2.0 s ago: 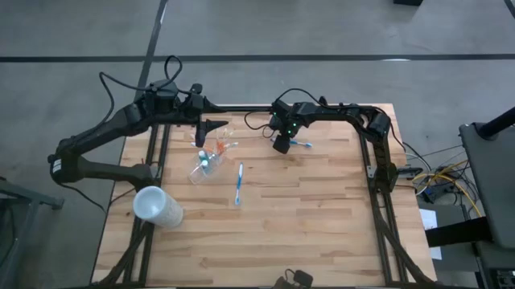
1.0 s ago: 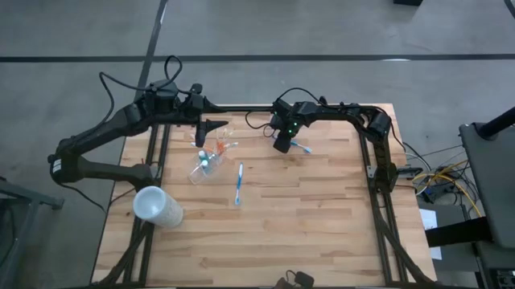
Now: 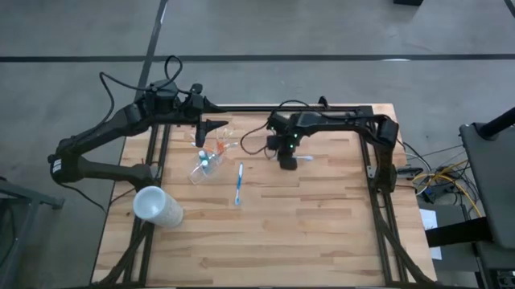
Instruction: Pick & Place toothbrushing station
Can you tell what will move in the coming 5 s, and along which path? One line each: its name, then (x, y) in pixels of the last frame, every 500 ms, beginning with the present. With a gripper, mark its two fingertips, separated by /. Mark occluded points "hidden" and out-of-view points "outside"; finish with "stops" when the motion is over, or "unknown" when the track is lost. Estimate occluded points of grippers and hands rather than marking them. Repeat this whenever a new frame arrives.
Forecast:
blue and white toothbrush: (293, 157) (288, 175) (282, 193) (288, 210) (295, 206) (291, 205) (288, 204) stops
robot's right gripper: (278, 160)/(278, 160) (275, 182)/(274, 182) (277, 203)/(276, 203) (289, 222)/(288, 222) (301, 216)/(300, 217) (298, 215)/(296, 216) (294, 214)/(292, 216) (295, 213)/(290, 216) (287, 214)/(280, 216) (270, 200)/(270, 192) (286, 205)/(289, 199)

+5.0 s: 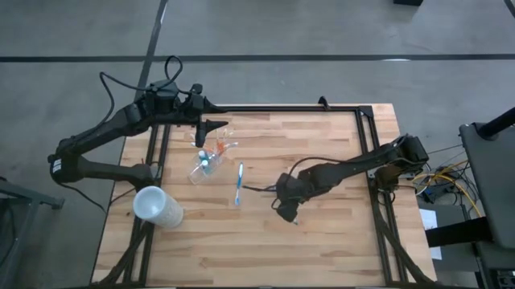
robot's right gripper: (286, 205)/(289, 199) (296, 216)/(301, 210) (291, 223)/(298, 217) (293, 222)/(299, 217) (293, 222)/(299, 218) (285, 222)/(290, 217) (285, 222)/(290, 216) (288, 219)/(293, 213) (293, 219)/(299, 214) (288, 222)/(296, 216) (286, 225)/(295, 219)

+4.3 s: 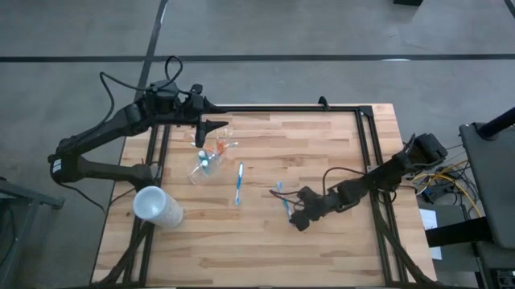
robot's right gripper: (290, 222)/(297, 216) (287, 225)/(296, 219) (286, 226)/(294, 220) (287, 225)/(295, 219) (289, 225)/(296, 219) (284, 213)/(290, 207) (279, 224)/(285, 218) (286, 225)/(292, 219) (295, 218)/(302, 211) (304, 206)/(309, 196) (302, 209)/(306, 200)

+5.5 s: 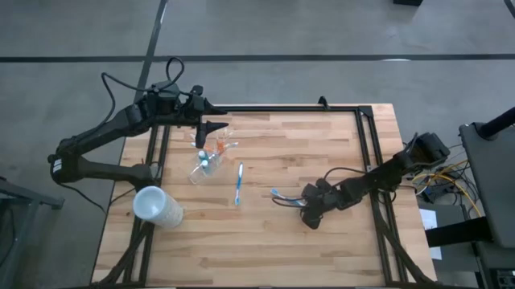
blue and white toothbrush: (292, 201) (292, 201) (290, 200) (287, 198) (287, 196) (293, 192) (298, 186) (296, 173) (295, 159) (293, 146) (288, 134)
robot's left gripper: (227, 113)/(228, 124) (227, 113)/(228, 124) (227, 113)/(228, 124) (227, 113)/(228, 124) (227, 113)/(228, 124) (227, 113)/(228, 123) (245, 101)/(246, 110) (274, 116)/(273, 127) (281, 116)/(280, 126) stops
robot's right gripper: (301, 211)/(305, 202) (299, 211)/(301, 204) (300, 209)/(301, 207) (299, 210)/(299, 210) (295, 199)/(295, 199) (312, 194)/(312, 193) (304, 191)/(304, 191) (306, 153)/(306, 153) (297, 146)/(298, 146) stops

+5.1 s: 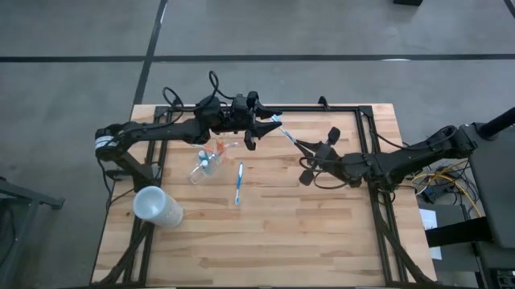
blue and white toothbrush: (286, 132) (286, 130) (285, 129) (285, 128) (285, 128) (251, 122) (221, 130) (209, 146) (200, 160) (193, 161) (190, 161)
robot's left gripper: (281, 112)/(280, 122) (281, 117)/(280, 119) (281, 117)/(280, 119) (280, 116)/(280, 118) (280, 116)/(280, 118) (258, 104)/(259, 105) (222, 116)/(223, 117) (206, 134)/(207, 135) (199, 147)/(201, 149) (187, 145)/(189, 146) (185, 147)/(187, 148)
robot's right gripper: (296, 143)/(296, 143) (296, 143)/(296, 143) (295, 145)/(295, 144) (298, 142)/(298, 141) (300, 141)/(300, 141) (310, 132)/(311, 132) (310, 135)/(311, 135) stops

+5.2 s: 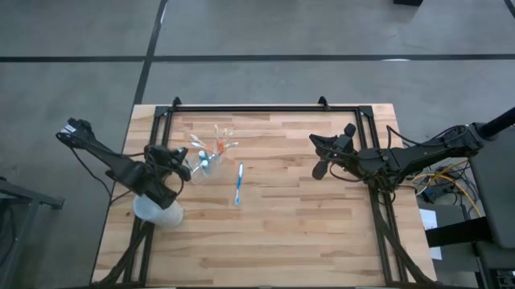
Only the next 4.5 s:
robot's left gripper: (186, 149)/(187, 150) (186, 151)/(188, 152) (188, 153)/(190, 154) (188, 154)/(190, 156) (187, 156)/(191, 159) (187, 150)/(194, 156) (195, 146)/(202, 153) (210, 164)/(218, 168) (228, 185)/(236, 188) (235, 195)/(242, 200)

